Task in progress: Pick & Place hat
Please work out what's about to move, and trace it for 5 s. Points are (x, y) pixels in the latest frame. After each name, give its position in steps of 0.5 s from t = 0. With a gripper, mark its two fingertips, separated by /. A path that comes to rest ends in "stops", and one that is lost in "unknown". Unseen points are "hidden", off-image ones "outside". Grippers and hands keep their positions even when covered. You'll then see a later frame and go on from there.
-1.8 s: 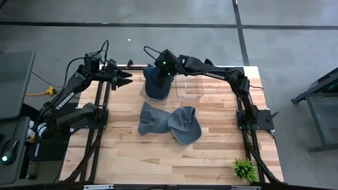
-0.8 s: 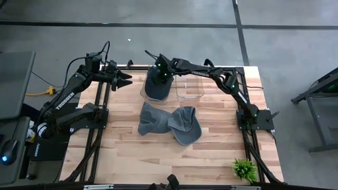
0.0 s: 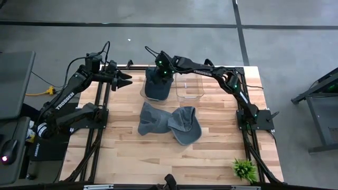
robot's left gripper: (132, 78)/(132, 82) (131, 79)/(132, 83) (131, 80)/(132, 84) (128, 82)/(129, 86) (122, 93)/(122, 97) (121, 96)/(120, 101) (121, 98)/(119, 103) (120, 100)/(119, 105) stops
robot's right gripper: (156, 76)/(156, 76) (155, 70)/(155, 70) (155, 71)/(155, 71) (160, 93)/(160, 93) (164, 113)/(164, 113) (176, 130)/(177, 129) (173, 133)/(174, 126) (169, 135)/(171, 127) (164, 140)/(168, 132) (167, 133)/(172, 126) (170, 132)/(174, 125)

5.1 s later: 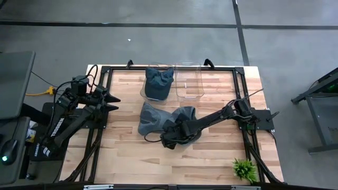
gray cap: (185, 125) (186, 124) (186, 125) (185, 127) (185, 128) (183, 125) (181, 121) (181, 114) (180, 106) (179, 98) (181, 93)
robot's left gripper: (120, 101)/(119, 107) (120, 101)/(119, 107) (120, 101)/(119, 107) (120, 101)/(119, 107) (120, 101)/(119, 107) (120, 102)/(119, 107) (120, 102)/(119, 107) (120, 102)/(118, 108) (123, 94)/(120, 99) (129, 86)/(124, 91) (147, 91)/(139, 96)
robot's right gripper: (170, 132)/(175, 125) (172, 131)/(177, 125) (176, 131)/(178, 130) (175, 131)/(175, 130) (175, 131)/(176, 130) (173, 130)/(174, 129) (171, 125)/(172, 124) (174, 114)/(174, 113) (177, 110)/(178, 110) (189, 103)/(189, 102) (195, 99)/(194, 98)

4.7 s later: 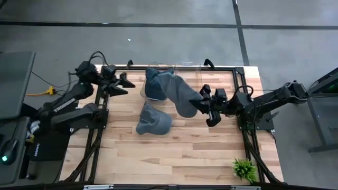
gray cap: (180, 94) (182, 92) (184, 90) (184, 88) (182, 88) (177, 85) (175, 83) (174, 82) (173, 83) (174, 85) (177, 89)
robot's left gripper: (134, 87)/(128, 92) (152, 92)/(144, 97) (169, 98)/(159, 103) (176, 91)/(171, 97) (177, 90)/(172, 96) (176, 92)/(170, 98) (176, 91)/(170, 97) (177, 89)/(172, 94) (174, 92)/(173, 92) (175, 94)/(175, 94) (174, 97)/(174, 97)
robot's right gripper: (190, 101)/(190, 100) (195, 99)/(195, 98) (200, 98)/(199, 97) (205, 98)/(204, 97) (198, 97)/(197, 96) (191, 87)/(191, 87) (189, 81)/(189, 80) (185, 81)/(185, 80) (185, 80)/(185, 79) (185, 83)/(185, 80) (193, 89)/(192, 84)

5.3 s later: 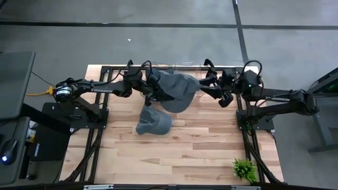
gray cap: (177, 91) (178, 92) (178, 94) (178, 95) (178, 96) (177, 96) (177, 96) (177, 96) (177, 96) (181, 94) (187, 89)
robot's left gripper: (174, 98)/(174, 98) (174, 100)/(174, 100) (174, 101)/(174, 101) (173, 103)/(173, 103) (173, 103)/(173, 103) (173, 103)/(173, 103) (173, 103)/(173, 103) (174, 102)/(173, 103) (173, 100)/(168, 105) (163, 91)/(157, 94) (156, 81)/(150, 86)
robot's right gripper: (200, 89)/(198, 83) (201, 84)/(198, 78) (192, 79)/(189, 74) (187, 80)/(184, 76) (186, 85)/(184, 82) (184, 93)/(181, 89) (183, 92)/(182, 92) (183, 93)/(183, 93) (185, 94)/(184, 94) (188, 96)/(188, 96) (192, 82)/(192, 82)

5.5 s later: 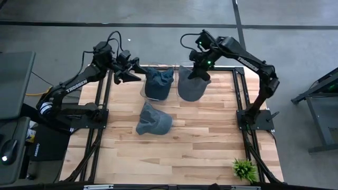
gray cap: (193, 83) (191, 79) (190, 75) (189, 81) stops
robot's left gripper: (147, 74)/(141, 79) (143, 79)/(136, 85) (142, 80)/(135, 86) (141, 81)/(134, 87) (142, 81)/(134, 87) (142, 81)/(134, 87) (142, 81)/(134, 87) (142, 81)/(134, 87) (141, 82)/(134, 87) (141, 85)/(134, 91) (136, 75)/(130, 81)
robot's right gripper: (188, 78)/(188, 77) (187, 70)/(187, 70) (185, 72)/(185, 72) (183, 77)/(183, 77) (183, 76)/(183, 75) (184, 70)/(184, 70) (183, 71)/(184, 68) (184, 69)/(186, 64) (188, 65)/(190, 62) (190, 65)/(190, 65) (196, 69)/(196, 69)

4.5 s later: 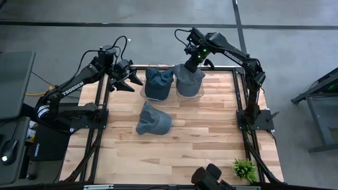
robot's left gripper: (141, 85)/(134, 91) (136, 75)/(130, 81) (134, 75)/(128, 81) stops
robot's right gripper: (190, 65)/(190, 65) (196, 69)/(196, 69) (200, 74)/(200, 74) (200, 71)/(200, 71) (194, 74)/(194, 74) (190, 77)/(190, 77) (190, 78)/(190, 78) (193, 71)/(193, 71) (183, 75)/(183, 75) (184, 78)/(184, 78) (185, 84)/(185, 84)

